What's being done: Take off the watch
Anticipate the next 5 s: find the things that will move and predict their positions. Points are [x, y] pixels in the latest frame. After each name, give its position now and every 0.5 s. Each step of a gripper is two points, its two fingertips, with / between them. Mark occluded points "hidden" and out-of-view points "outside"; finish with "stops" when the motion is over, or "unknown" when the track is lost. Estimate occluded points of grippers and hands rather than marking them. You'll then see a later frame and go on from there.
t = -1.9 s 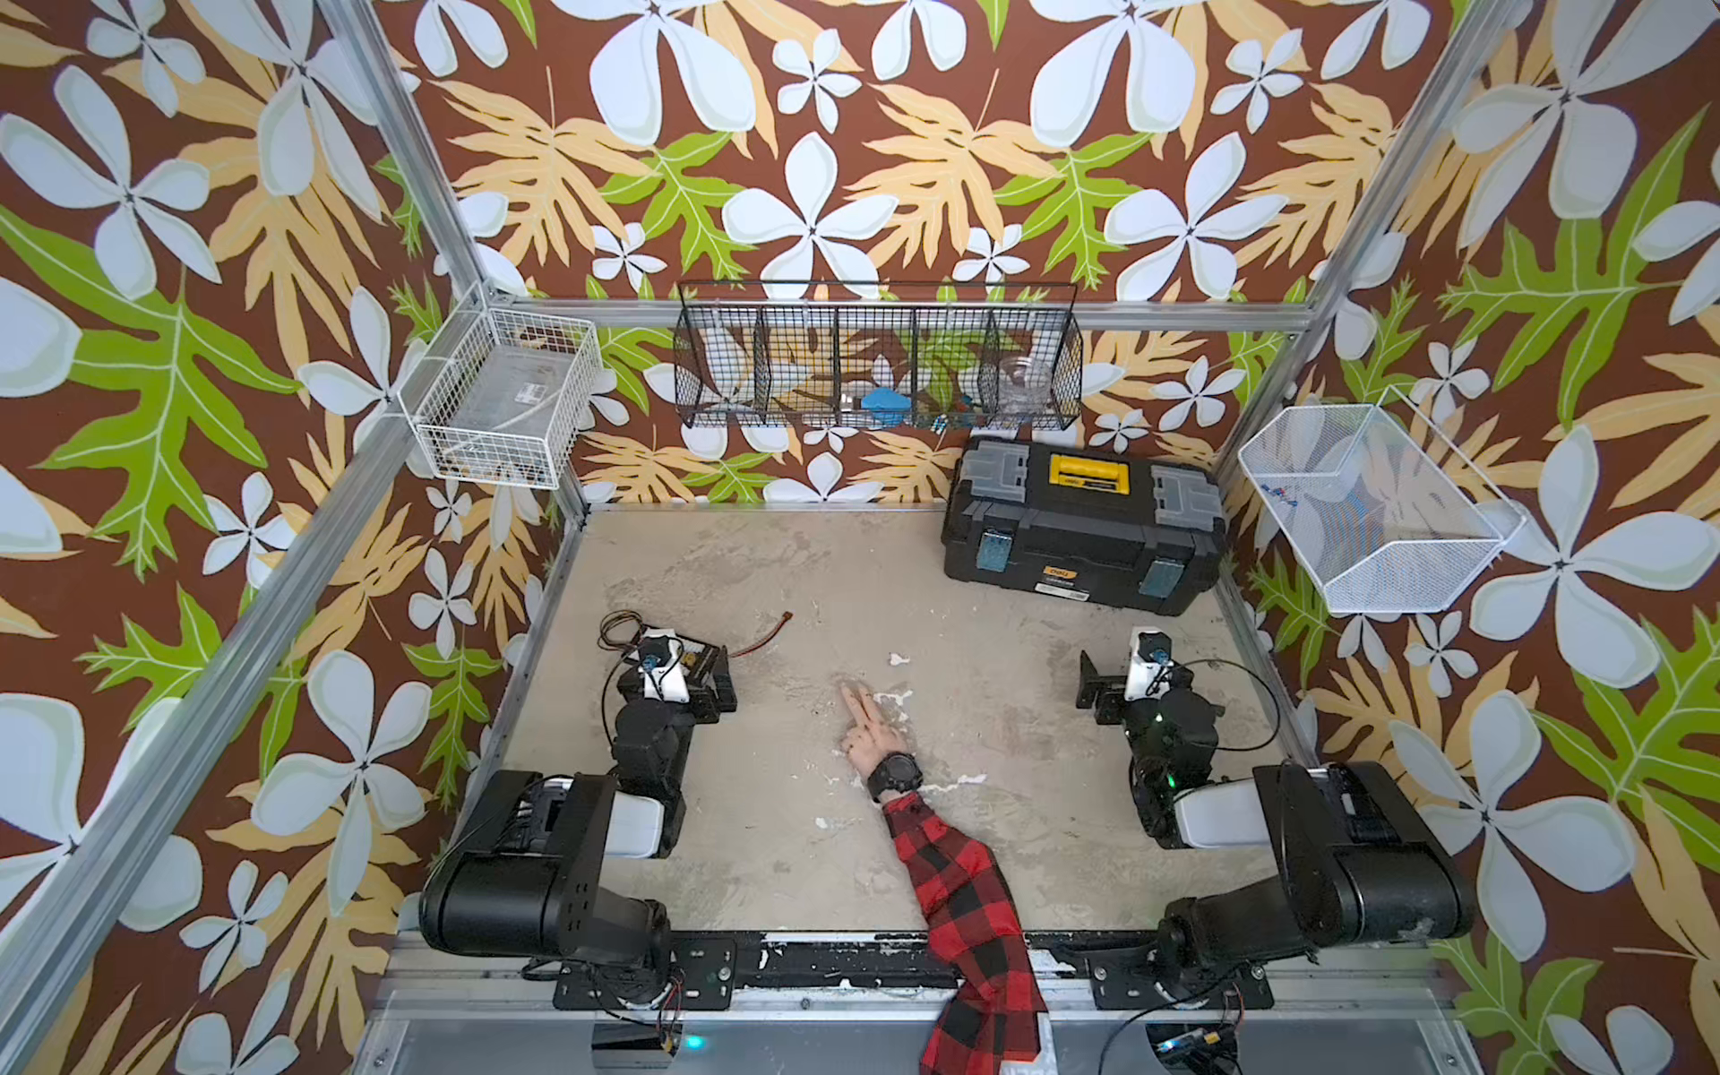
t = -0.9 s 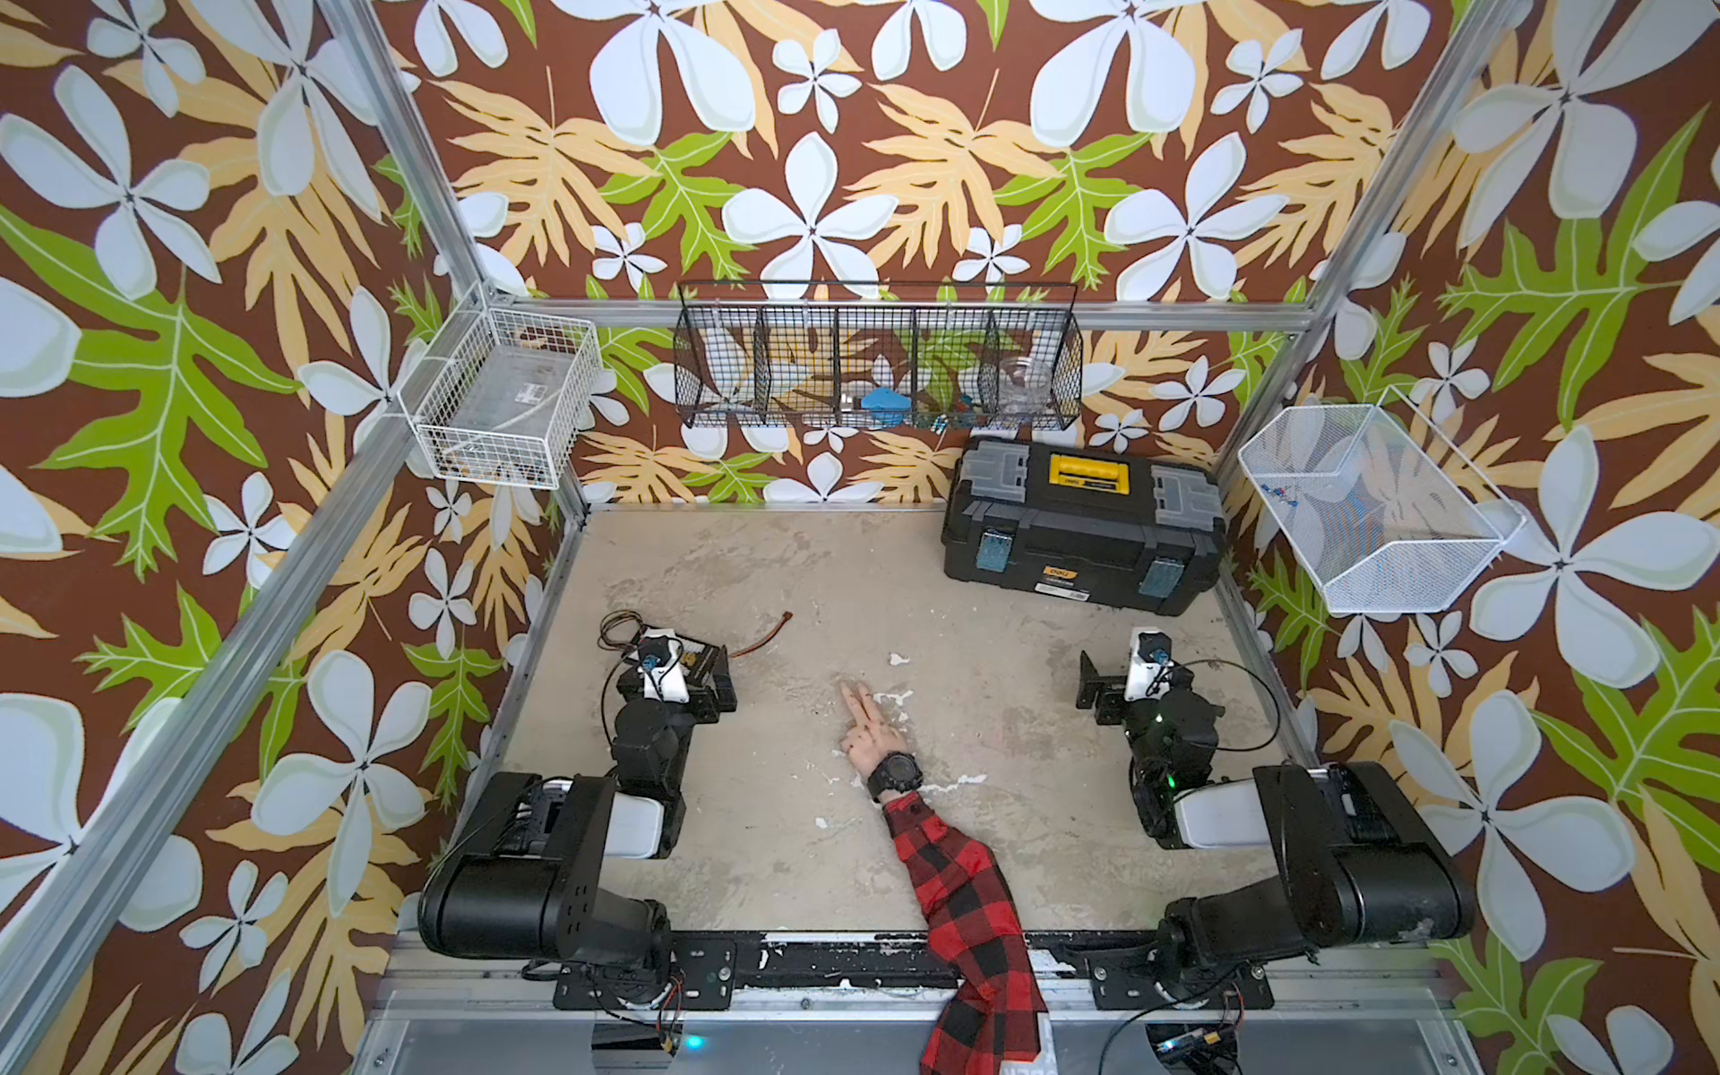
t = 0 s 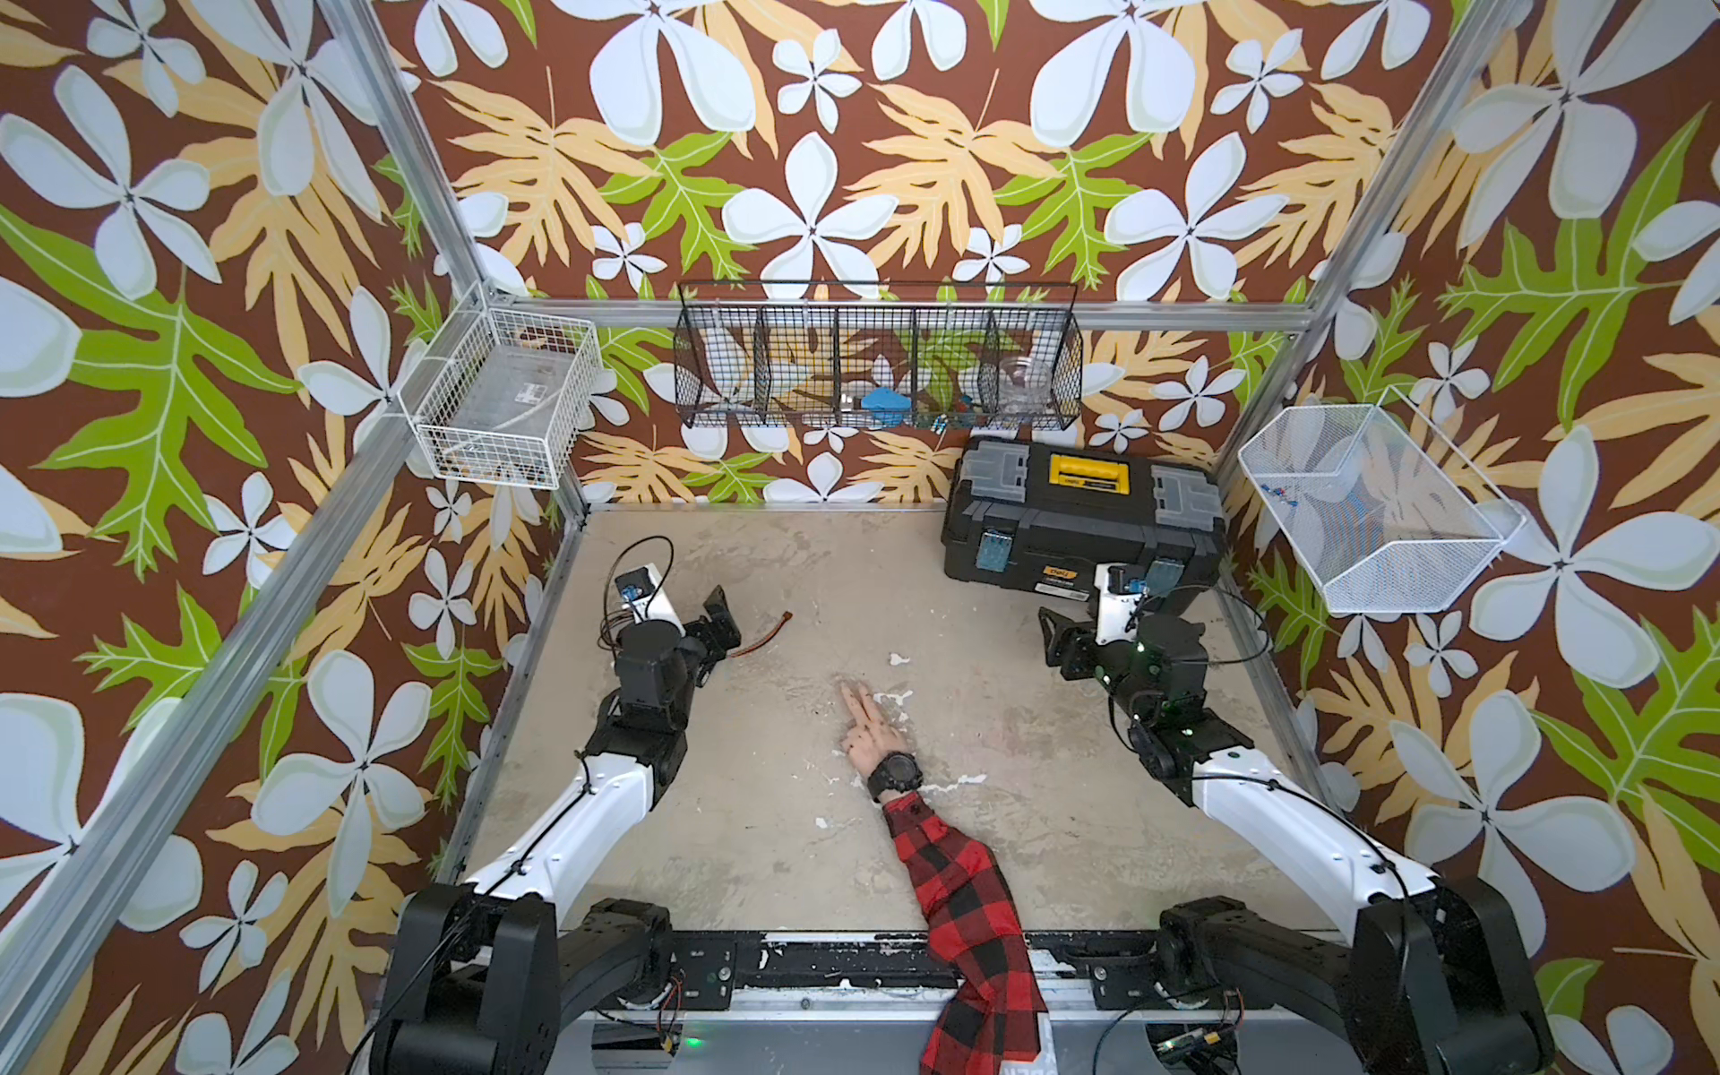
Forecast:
robot's left gripper: [659, 610]/[719, 591] [740, 635]/[786, 619] [794, 694]/[840, 667] [830, 731]/[884, 695] [845, 756]/[901, 722] [859, 762]/[905, 736] [867, 742]/[905, 724] [868, 726]/[907, 714] [890, 713]/[926, 712] [900, 703]/[933, 705] [901, 704]/[931, 703]
robot's right gripper: [1041, 611]/[1087, 607] [956, 670]/[985, 656] [946, 762]/[974, 742] [965, 748]/[997, 731] [973, 743]/[1010, 724] [977, 739]/[1015, 719] [975, 740]/[1012, 721] [954, 755]/[988, 737] [938, 786]/[961, 764] [949, 830]/[959, 794] [918, 829]/[928, 793]

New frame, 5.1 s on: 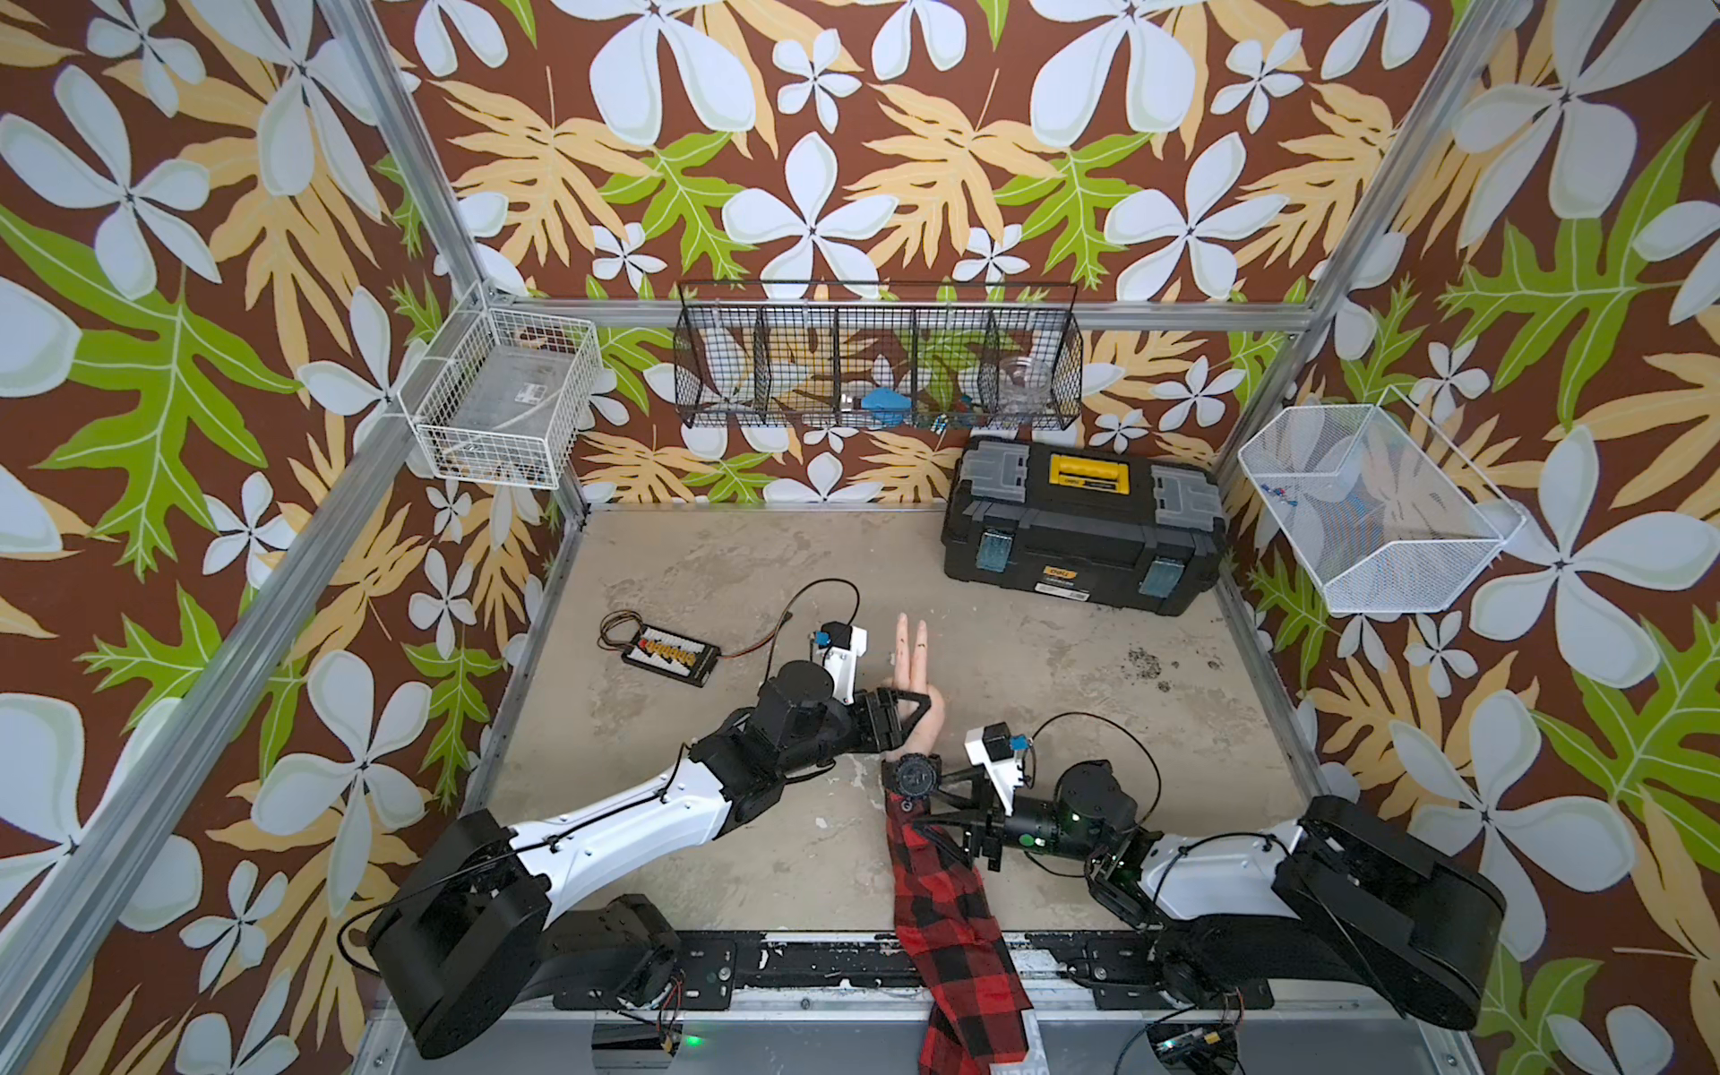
robot's left gripper: [898, 704]/[928, 702] [893, 704]/[922, 699] [887, 701]/[915, 695] [844, 659]/[885, 652] [774, 649]/[824, 648] [747, 654]/[802, 658] [743, 653]/[798, 657] [741, 655]/[797, 658] [775, 680]/[820, 671] [816, 716]/[860, 693] [850, 737]/[890, 715]
robot's right gripper: [912, 824]/[922, 790] [893, 816]/[900, 788] [895, 803]/[899, 790] [912, 790]/[922, 779] [936, 775]/[955, 769] [945, 784]/[966, 777] [901, 794]/[933, 780] [862, 798]/[911, 775] [908, 749]/[954, 737] [953, 730]/[996, 722] [955, 735]/[996, 725]

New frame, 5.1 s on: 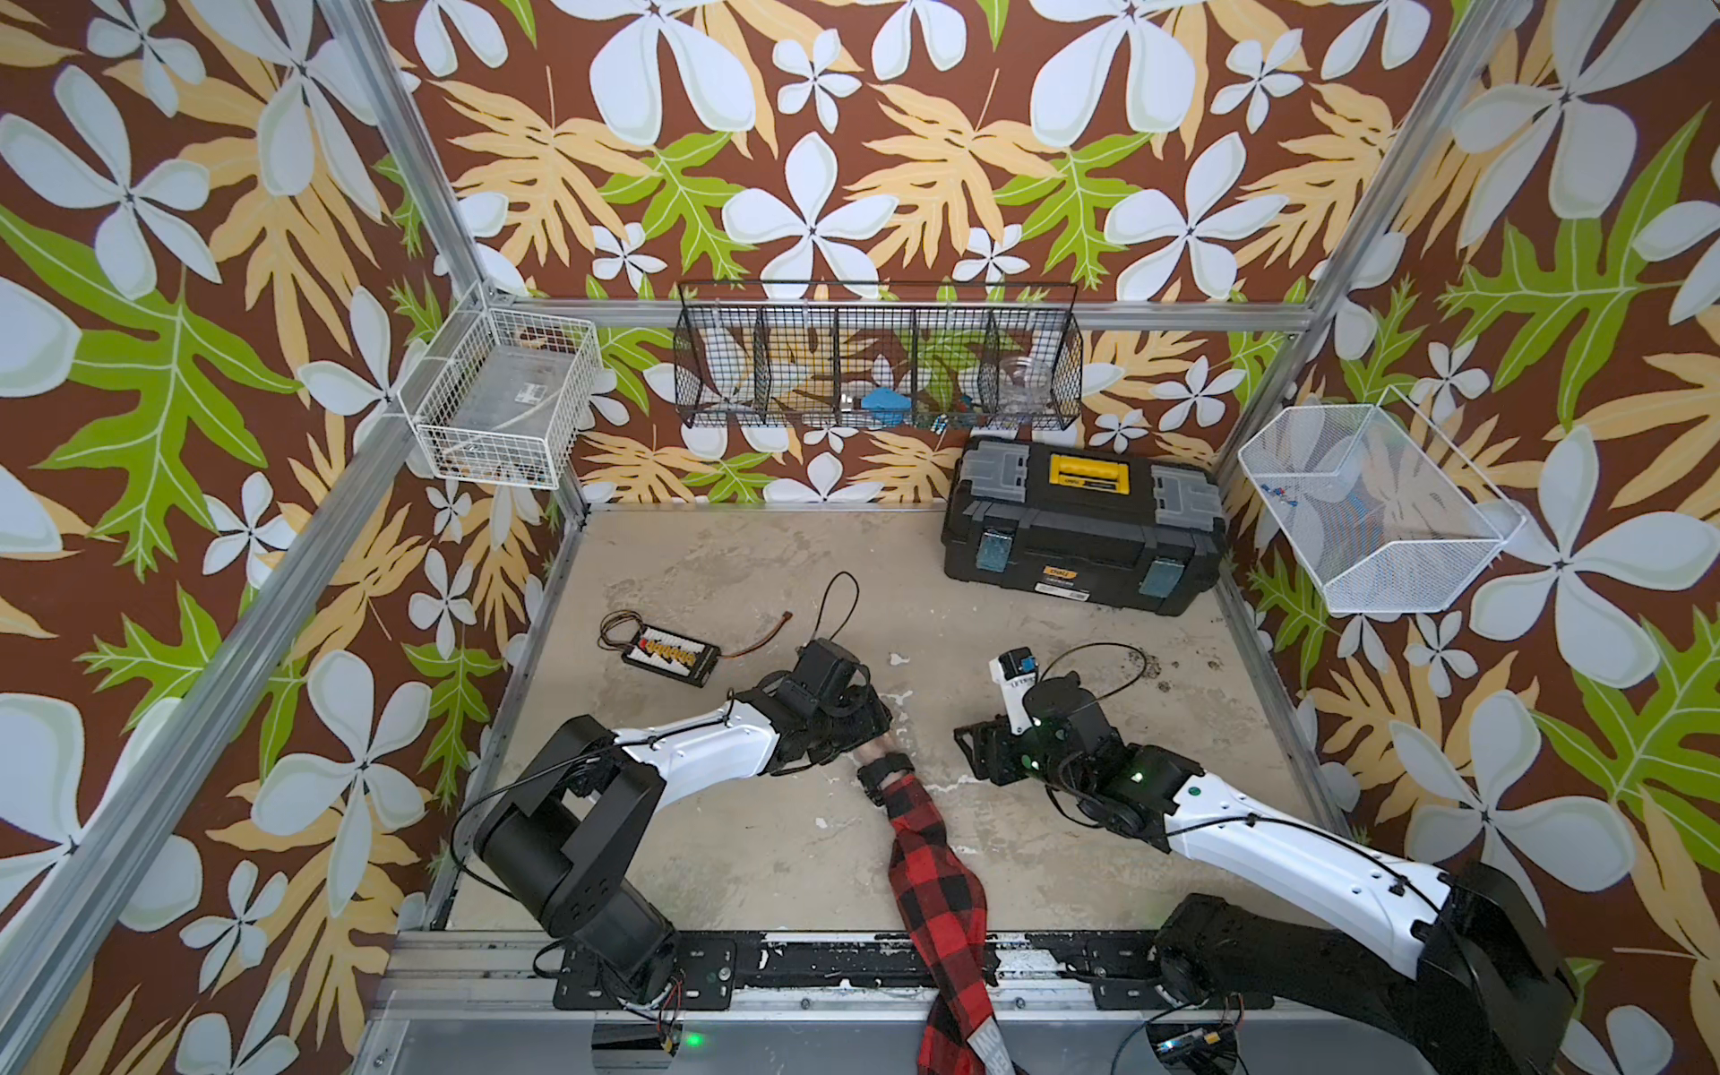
black wristwatch: [884, 774] [898, 771] [924, 777] stops
robot's left gripper: [854, 737]/[890, 717] [874, 727]/[892, 717] [907, 723]/[921, 718] [906, 725]/[924, 721] [890, 700]/[922, 698] [867, 715]/[897, 712] [875, 764]/[888, 759] [886, 773]/[897, 767] stops
robot's right gripper: [957, 734]/[997, 723] [957, 731]/[998, 720] [962, 727]/[1004, 717] [961, 723]/[1003, 714] [955, 724]/[997, 714] [931, 755]/[966, 744] [921, 766]/[955, 755] stops

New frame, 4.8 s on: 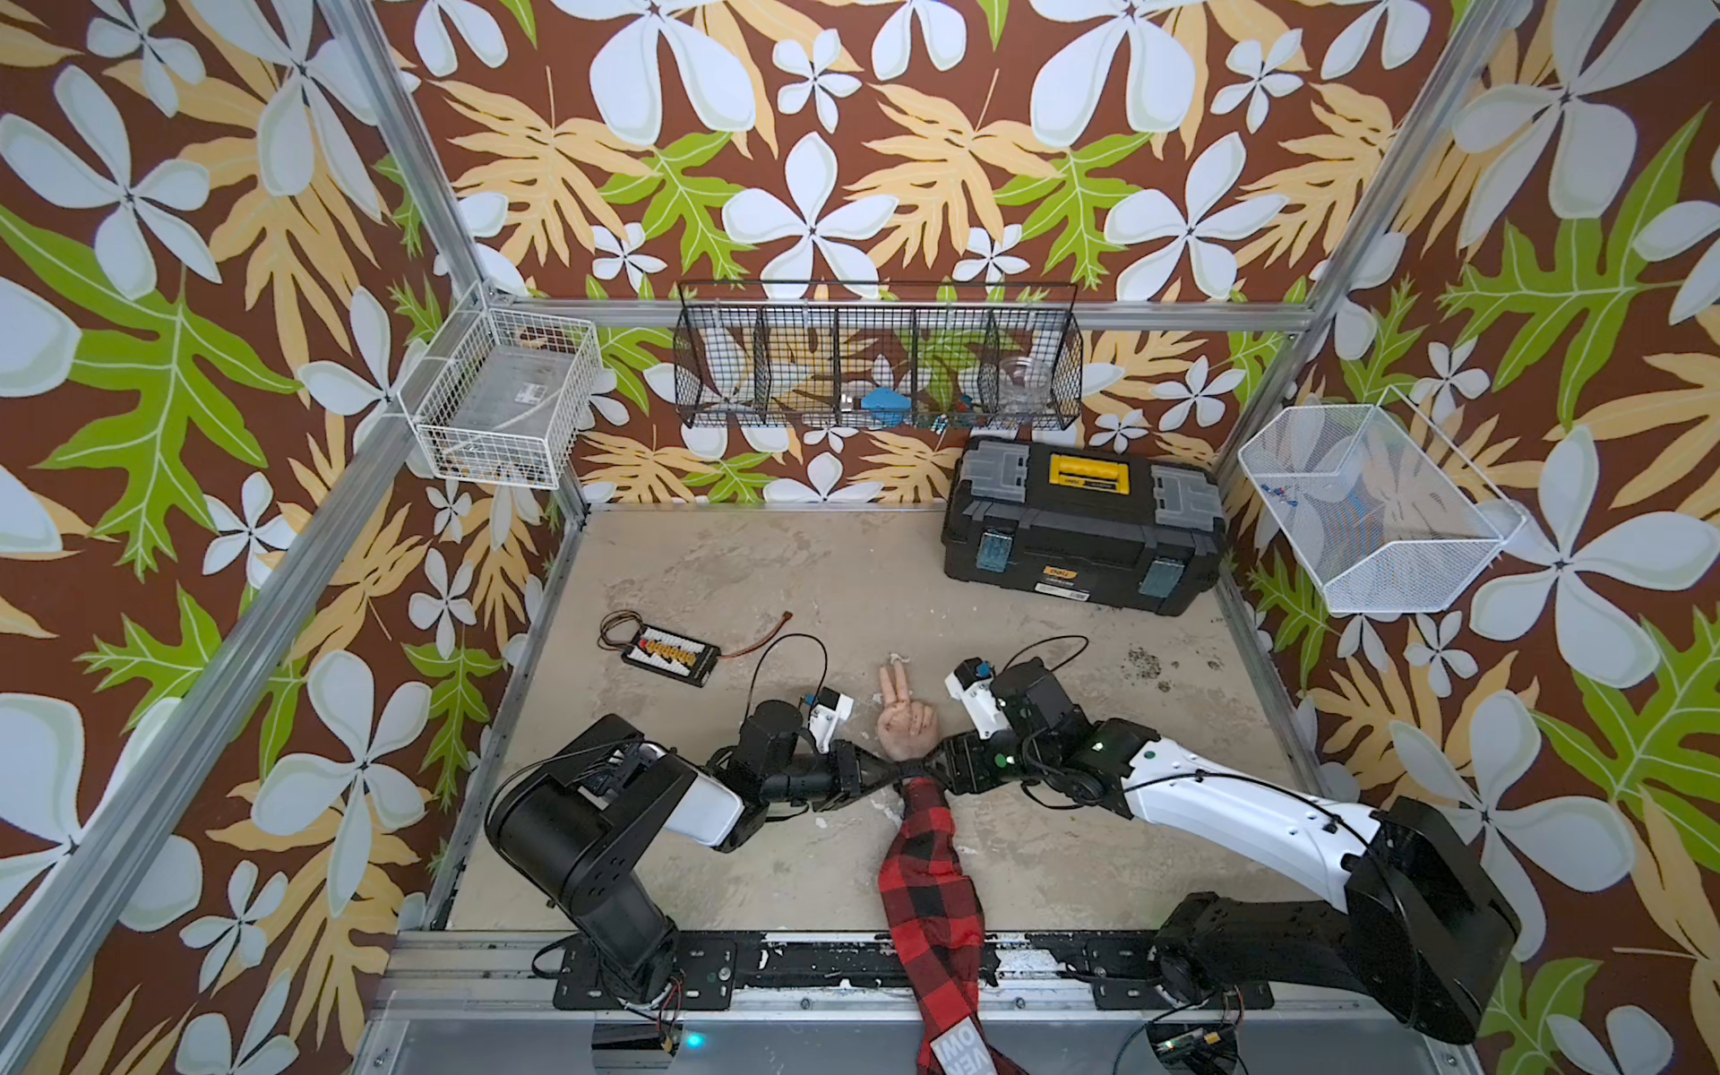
robot's left gripper: [892, 777]/[898, 773] [894, 776]/[897, 775] [894, 776]/[897, 774] [894, 776]/[897, 774] [894, 776]/[897, 774] [894, 776]/[896, 774] [894, 775]/[897, 773] [891, 770]/[903, 762] [886, 784]/[898, 776] [886, 779]/[900, 771] [866, 747]/[883, 741]
robot's right gripper: [923, 766]/[955, 755] [926, 756]/[959, 741] [921, 777]/[936, 737] [910, 781]/[913, 749] [908, 777]/[909, 758] [906, 769]/[907, 759] [906, 776]/[909, 754] [906, 773]/[908, 759] [906, 771]/[908, 759] [904, 770]/[909, 739] [904, 750]/[935, 711]

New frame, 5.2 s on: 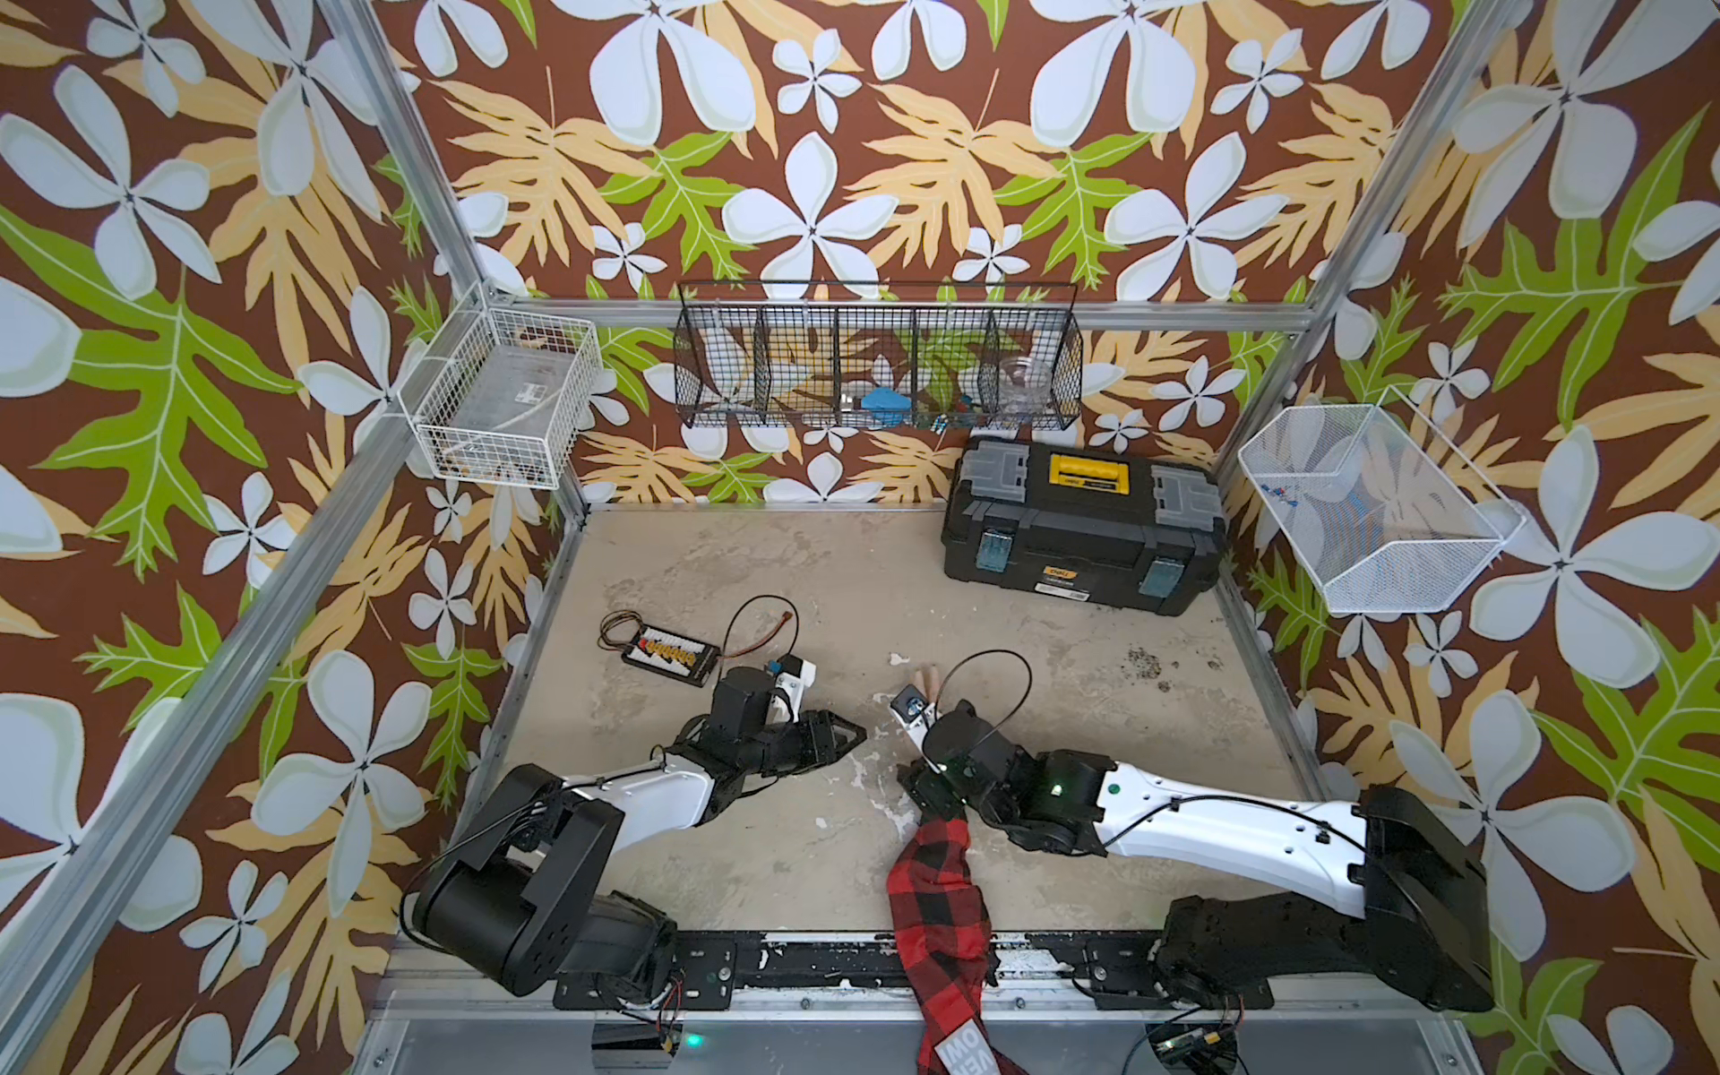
robot's left gripper: [847, 741]/[865, 734] [841, 753]/[859, 746] [842, 752]/[860, 746] [842, 741]/[859, 736] [868, 737]/[880, 734] [914, 743]/[919, 742] [945, 763]/[948, 762] [943, 780]/[946, 779] stops
robot's right gripper: [901, 766]/[941, 726] [899, 769]/[946, 733] [939, 749]/[955, 740] [928, 732]/[930, 731] [936, 740]/[937, 740] [956, 747]/[957, 746] [968, 744]/[969, 744] [972, 749]/[973, 749] stops

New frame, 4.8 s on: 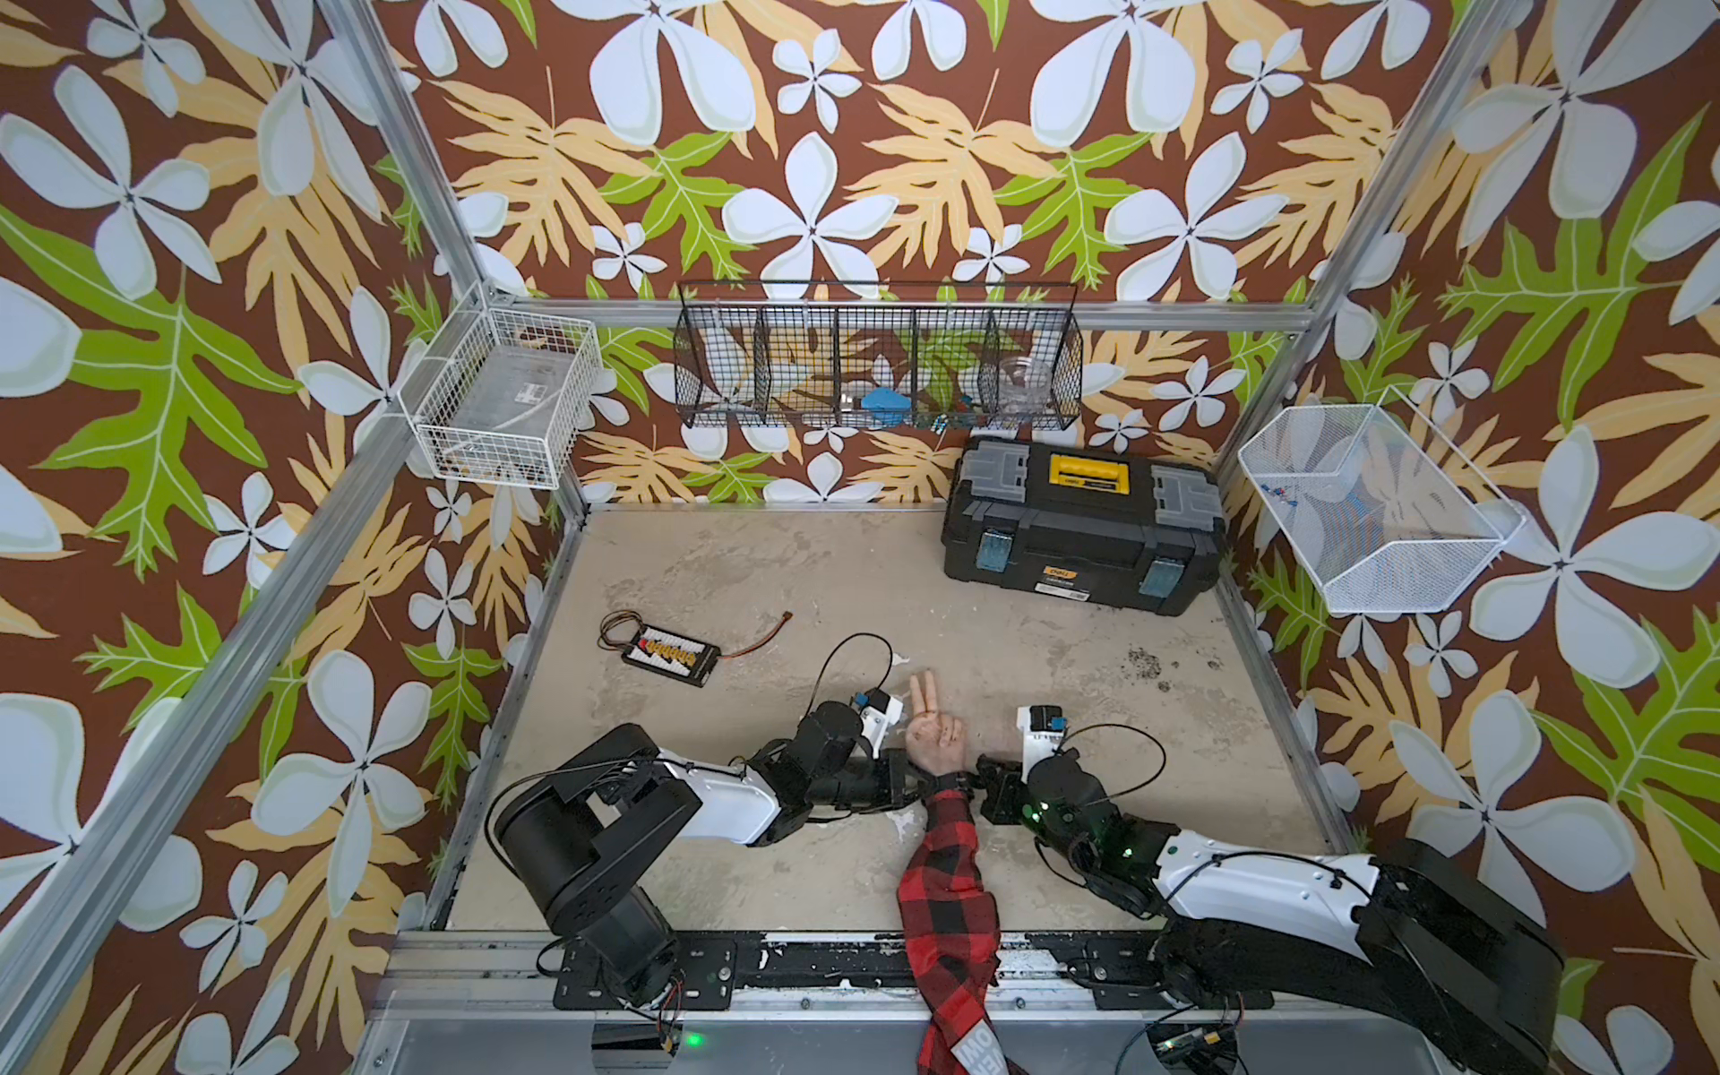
robot's left gripper: [934, 786]/[935, 785] [936, 785]/[938, 785] [937, 786]/[939, 785] [936, 785]/[938, 785] [935, 786]/[937, 785] [930, 776]/[946, 773] [934, 775]/[952, 772] [941, 773]/[955, 773] [938, 772]/[950, 773] [878, 748]/[896, 747] [876, 737]/[897, 740]
robot's right gripper: [980, 763]/[982, 763] [969, 749]/[970, 749] [946, 744]/[946, 744] [929, 759]/[929, 758] [966, 750]/[967, 750] [967, 750]/[968, 750] [967, 750]/[967, 749] [966, 750]/[967, 750] [966, 750]/[967, 750] [944, 733]/[945, 733] [926, 733]/[939, 727]

